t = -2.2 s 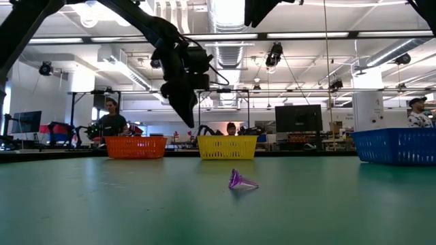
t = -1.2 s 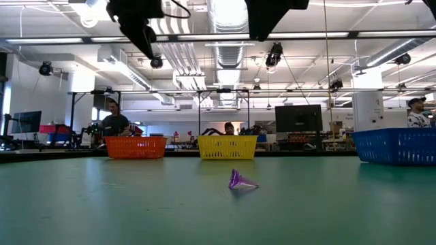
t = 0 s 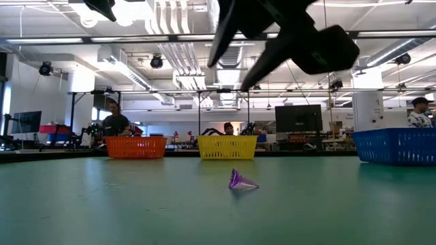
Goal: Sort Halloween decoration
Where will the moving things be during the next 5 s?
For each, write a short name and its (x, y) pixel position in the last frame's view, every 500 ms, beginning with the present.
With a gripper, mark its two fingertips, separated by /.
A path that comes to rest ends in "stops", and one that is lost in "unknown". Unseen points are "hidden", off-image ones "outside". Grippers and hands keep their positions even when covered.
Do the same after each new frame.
robot's left gripper: (115, 20)/(112, 16) (115, 20)/(112, 17) (117, 23)/(114, 19) (118, 24)/(115, 20) (119, 24)/(116, 21) (122, 24)/(119, 21) (124, 27)/(122, 24) (124, 27)/(121, 24) (120, 23)/(118, 20) stops
robot's right gripper: (219, 60)/(245, 81) (215, 103)/(242, 122) (213, 145)/(244, 161) (242, 163)/(274, 176) (243, 198)/(276, 206) (239, 197)/(262, 202) (235, 195)/(242, 197) (233, 178)/(234, 178) (175, 140)/(176, 141) (143, 102)/(144, 103) (151, 97)/(151, 97)

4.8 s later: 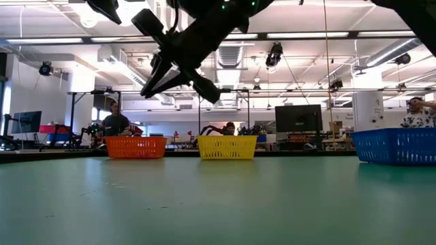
robot's left gripper: (120, 23)/(118, 19) (120, 23)/(118, 20) (120, 23)/(118, 20) (119, 25)/(118, 21) (119, 25)/(118, 21) (119, 25)/(118, 21) outside outside outside outside (90, 21)/(86, 14)
robot's right gripper: (145, 94)/(145, 94) (159, 100)/(160, 100) (162, 109)/(162, 109) (152, 126)/(152, 126) (153, 132)/(154, 132) (149, 126)/(151, 127) (148, 80)/(150, 85) outside outside outside outside

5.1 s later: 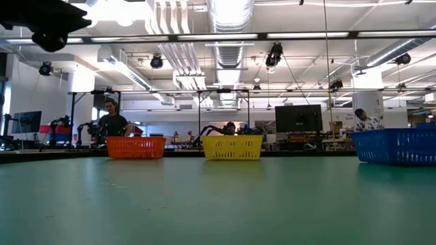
robot's left gripper: (91, 22)/(88, 15) (93, 27)/(91, 21) (96, 39)/(96, 35) (101, 47)/(102, 43) (104, 55)/(106, 52) stops

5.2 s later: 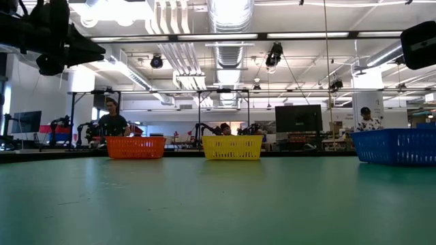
robot's left gripper: (104, 58)/(106, 53) (105, 49)/(106, 45) (117, 68)/(117, 65) (118, 82)/(119, 79) (118, 82)/(119, 80) (118, 79)/(118, 77) stops

